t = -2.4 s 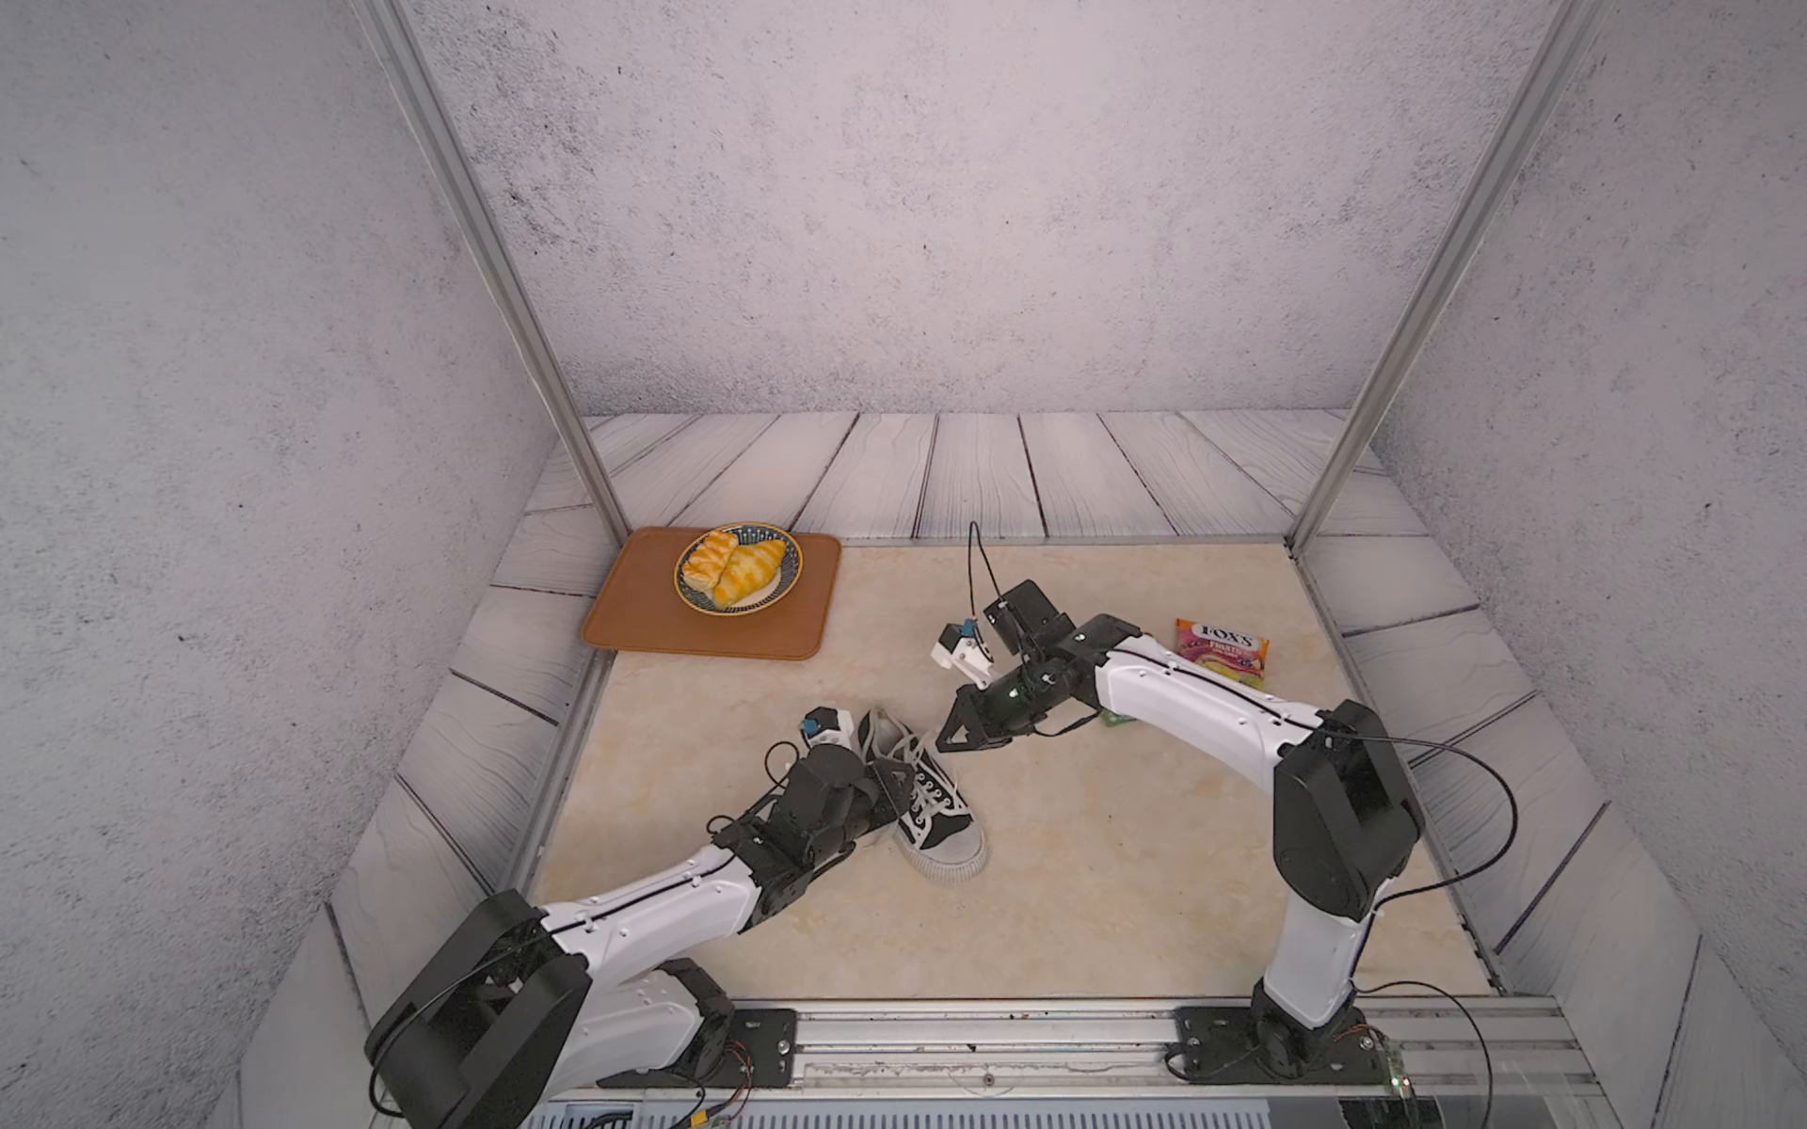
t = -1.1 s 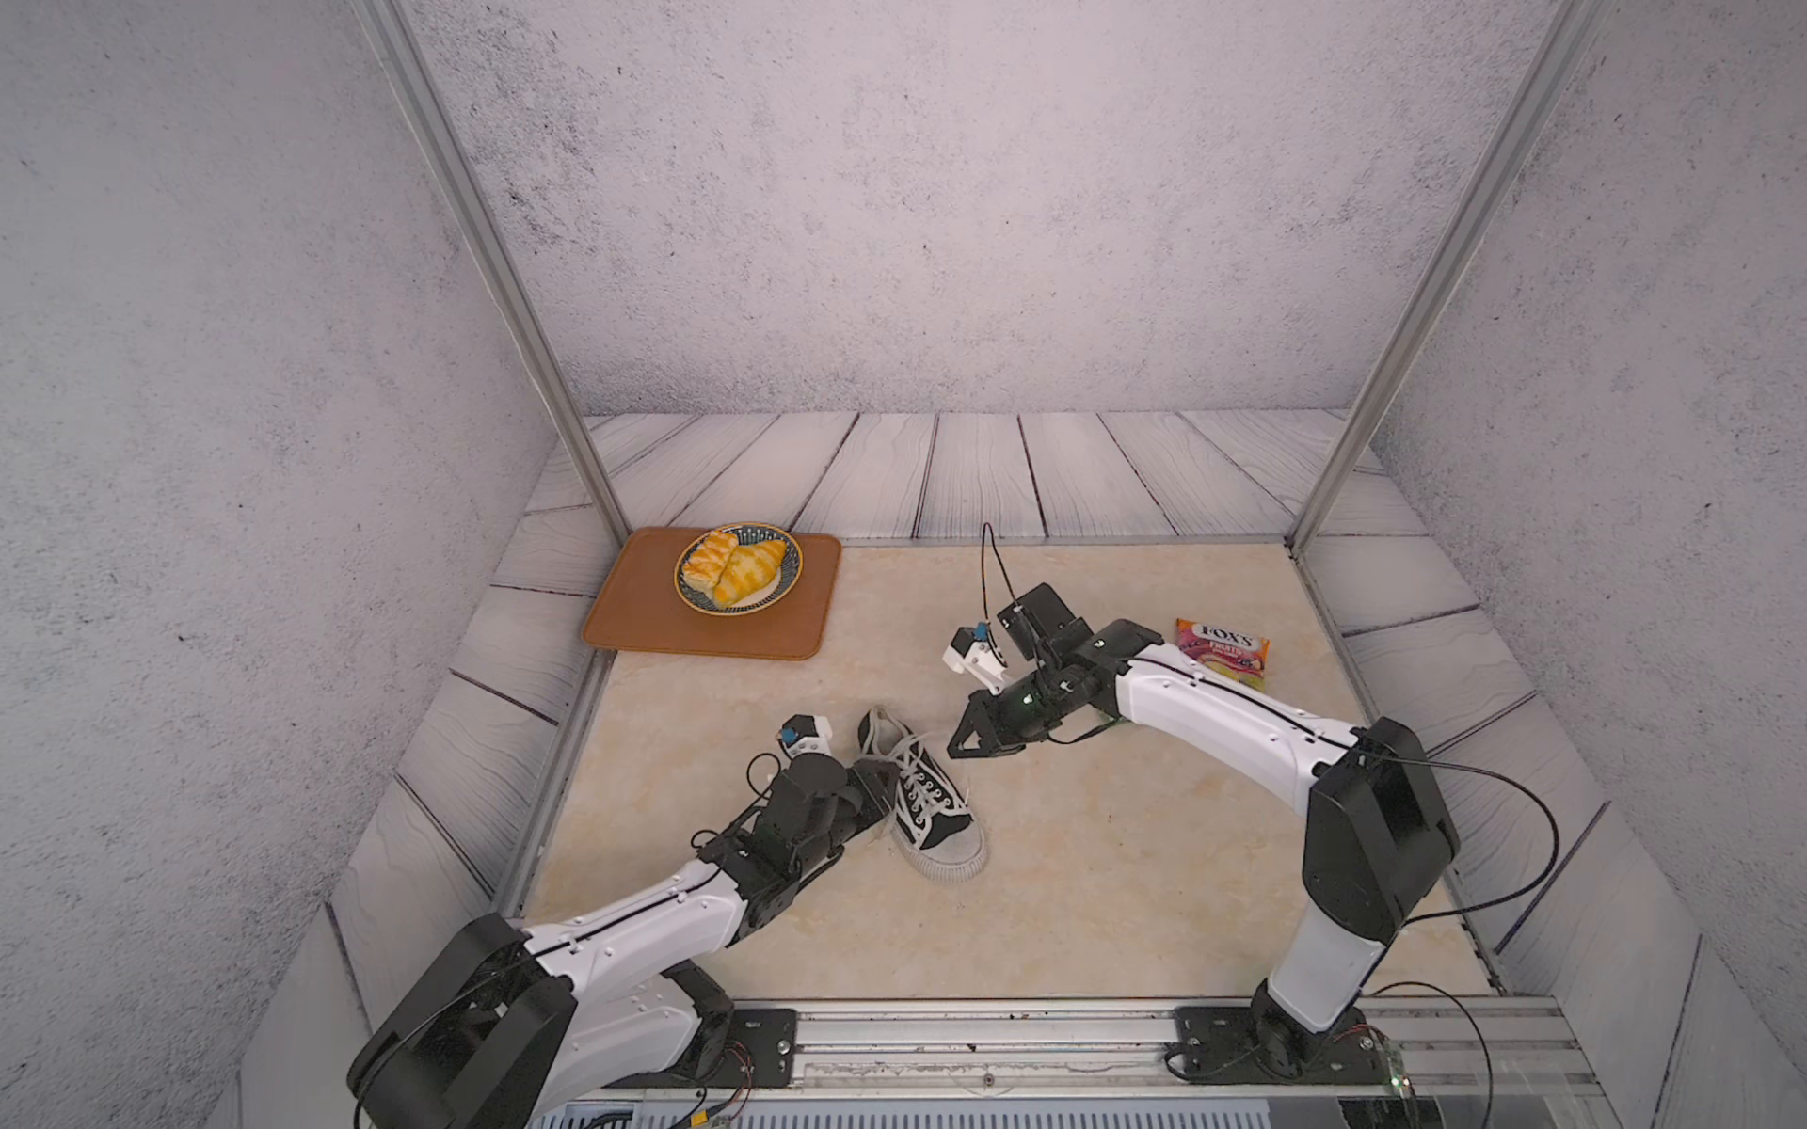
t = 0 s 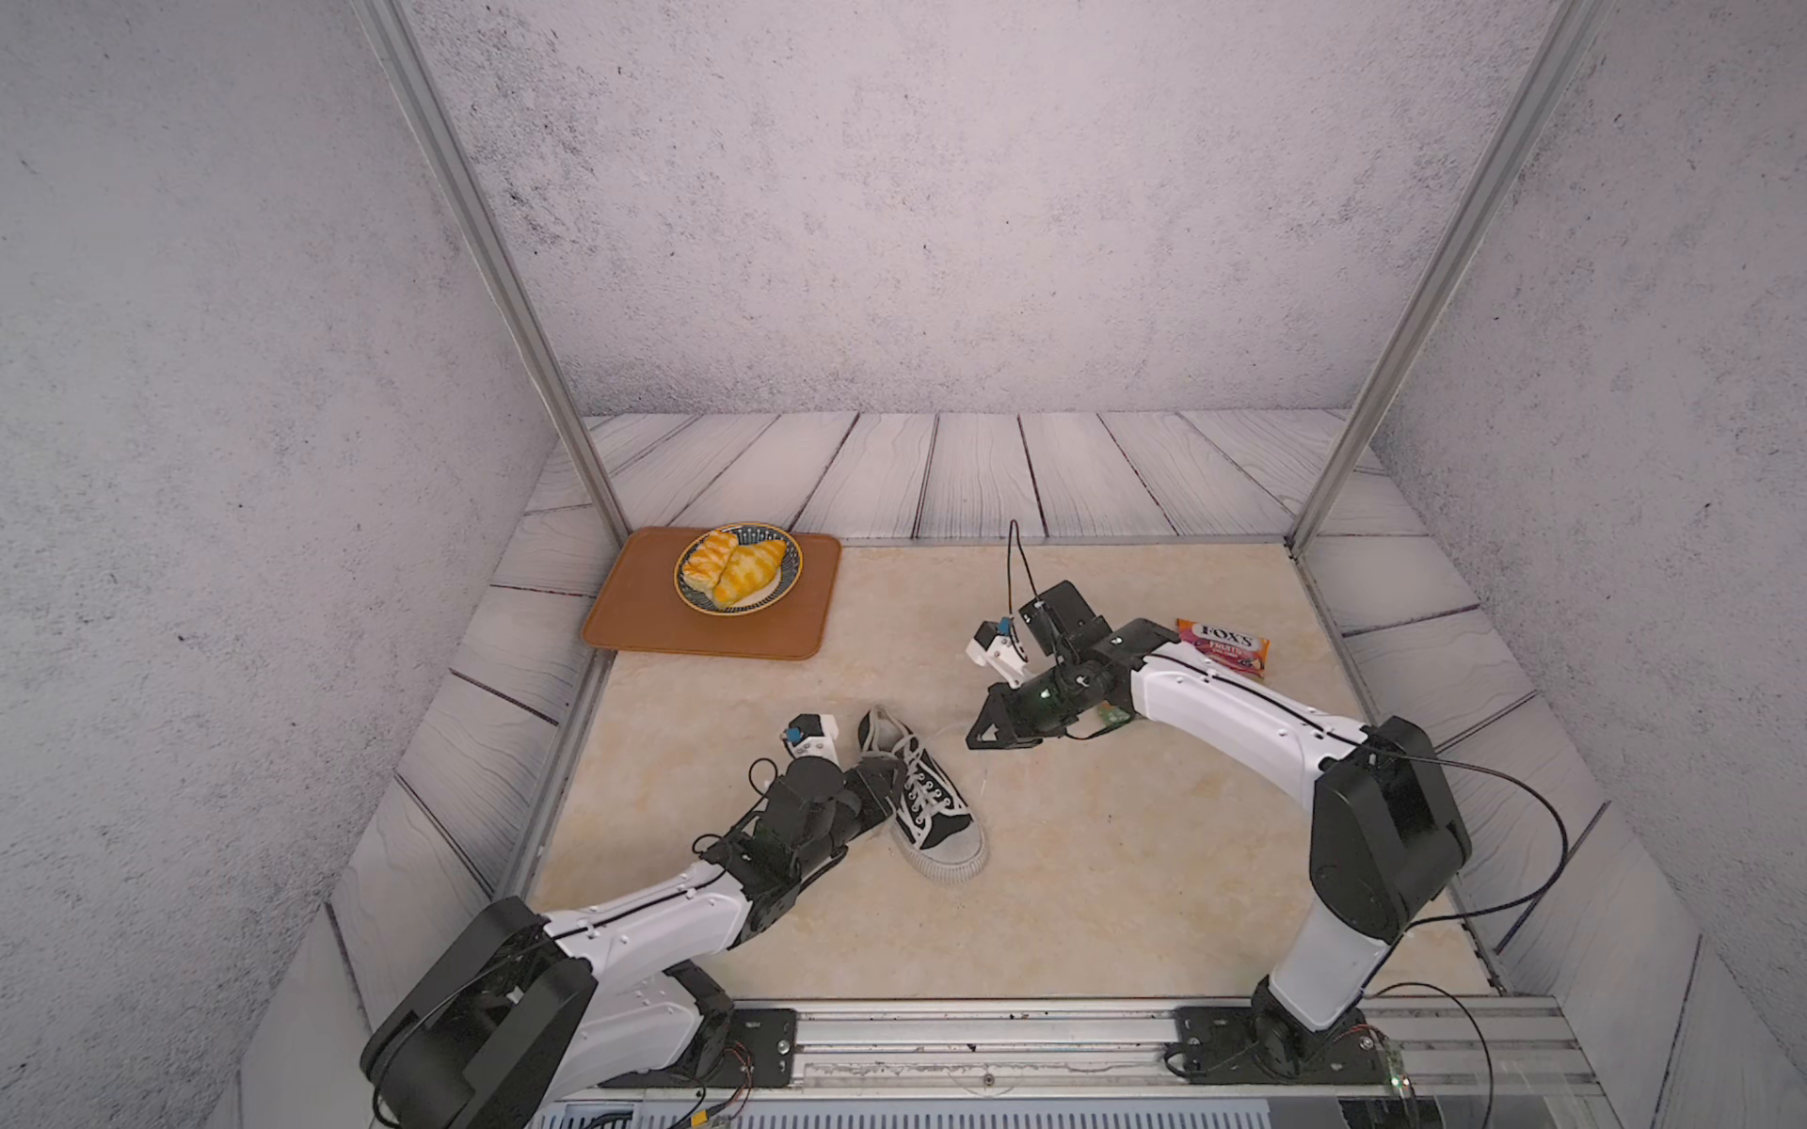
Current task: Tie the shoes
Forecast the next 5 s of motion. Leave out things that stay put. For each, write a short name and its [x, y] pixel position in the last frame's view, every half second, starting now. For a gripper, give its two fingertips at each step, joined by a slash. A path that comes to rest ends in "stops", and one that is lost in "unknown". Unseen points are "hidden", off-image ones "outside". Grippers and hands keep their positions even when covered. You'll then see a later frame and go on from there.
robot's right gripper: [970, 744]/[971, 743] [978, 742]/[979, 742] [979, 745]/[980, 745] [979, 748]/[980, 748] [979, 755]/[980, 755] [975, 721]/[987, 719] [974, 691]/[987, 689] [941, 709]/[950, 707] [913, 736]/[922, 733] [912, 752]/[919, 750] [911, 759]/[916, 757]

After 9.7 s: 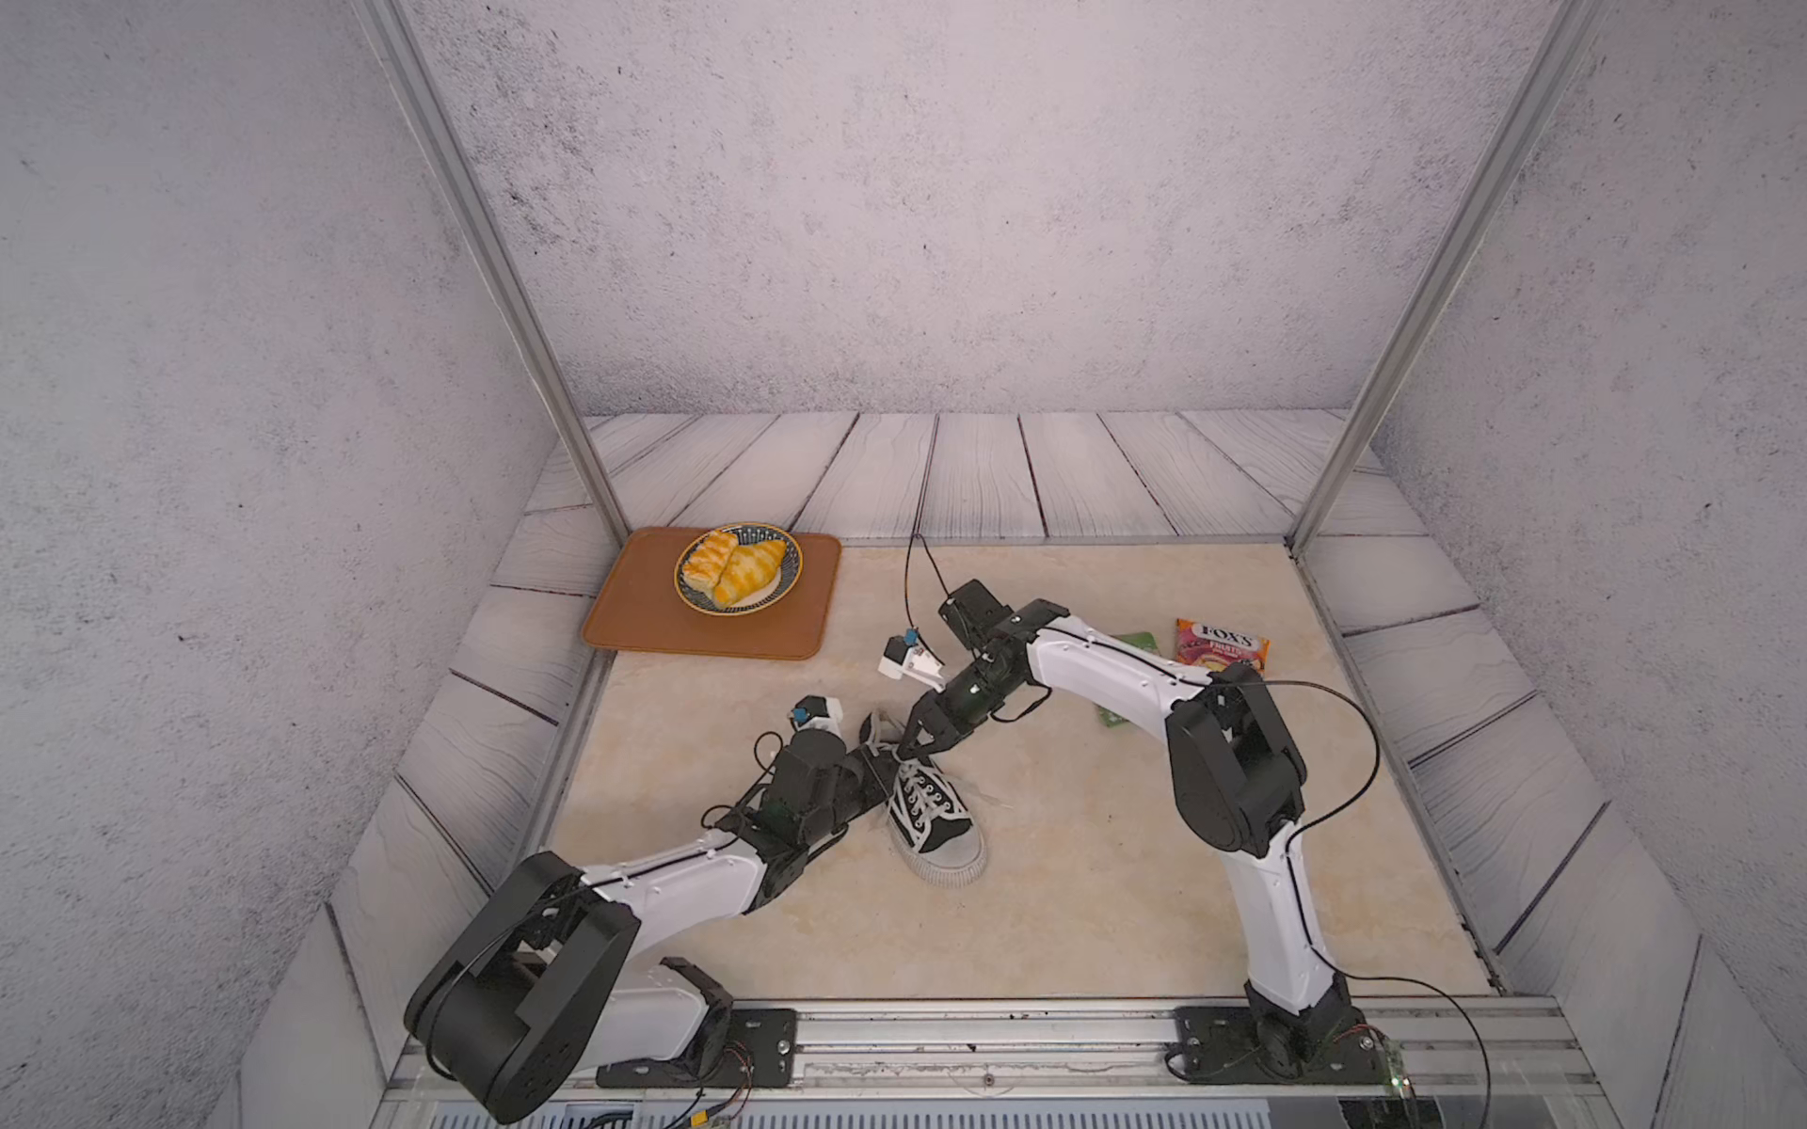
robot's right gripper: [899, 757]/[905, 753] [897, 744]/[905, 742] [918, 728]/[929, 726] [922, 730]/[932, 727] [911, 738]/[920, 735] [917, 730]/[926, 727] [904, 732]/[913, 729] [898, 748]/[906, 745] stops

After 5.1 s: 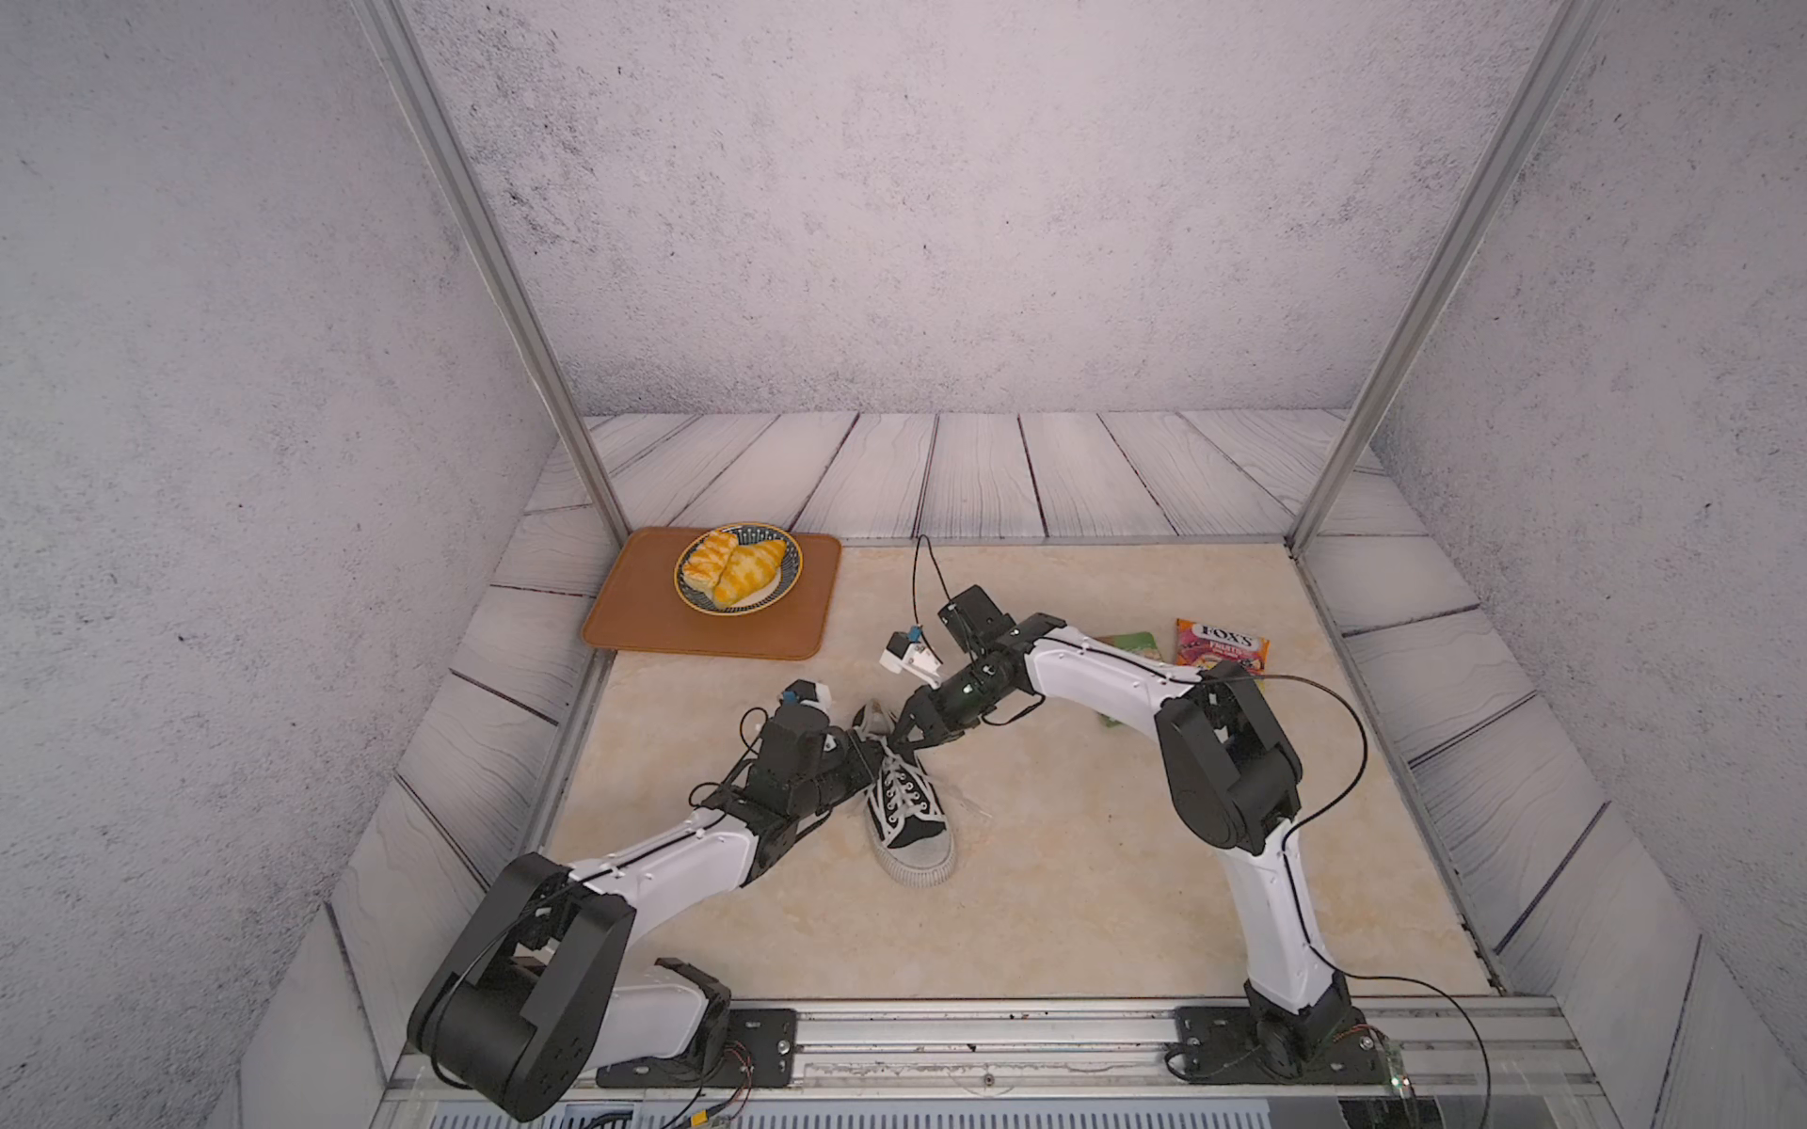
robot's left gripper: [880, 749]/[882, 747] [880, 748]/[882, 747] [878, 751]/[880, 750] [877, 749]/[879, 747] [877, 749]/[879, 747] [872, 752]/[874, 751] [868, 754]/[871, 752] [860, 760]/[873, 751] [831, 757]/[853, 738] [826, 760]/[844, 739] [834, 739]/[850, 719]

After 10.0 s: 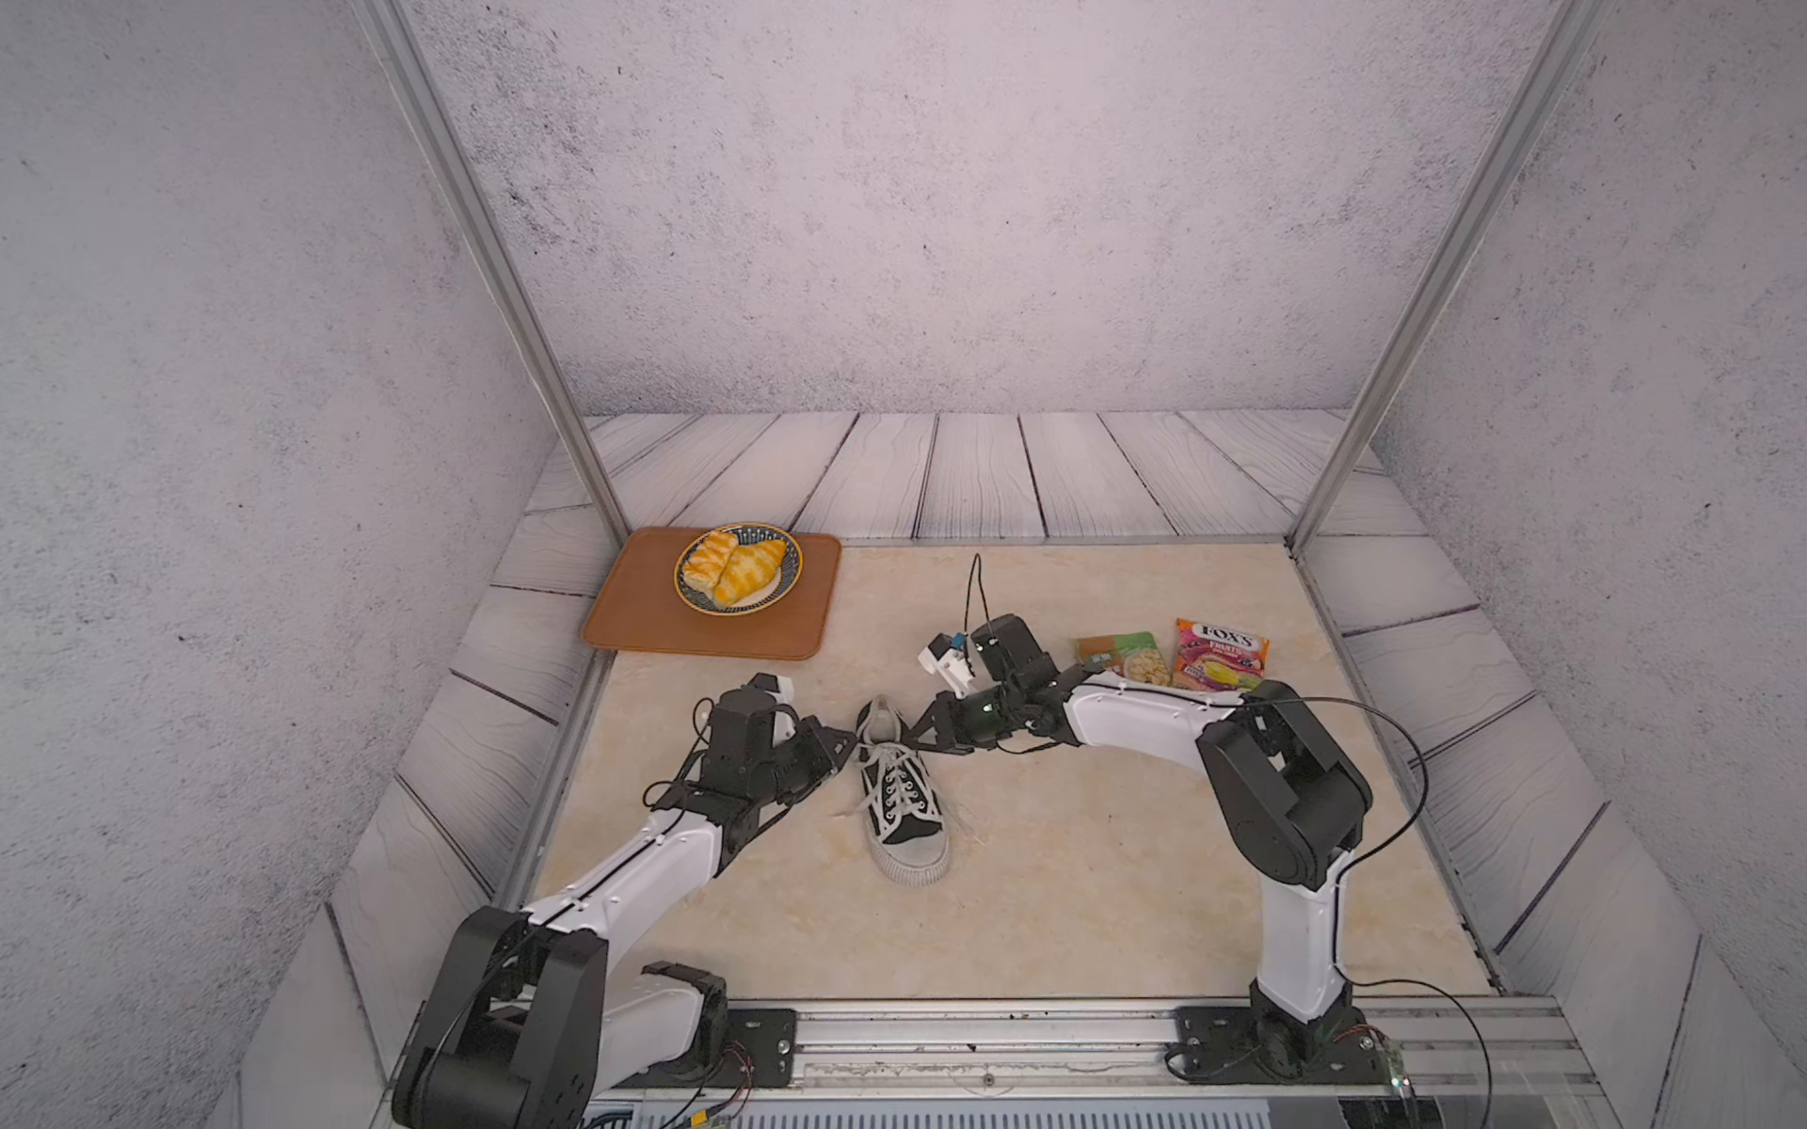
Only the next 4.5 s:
robot's right gripper: [906, 742]/[907, 743] [914, 723]/[915, 723] [929, 726]/[929, 726] [943, 718]/[944, 718] [953, 723]/[954, 723] [960, 716]/[961, 717] [941, 724]/[945, 726] [944, 726]/[961, 730] [901, 692]/[912, 694] [896, 733]/[907, 736]

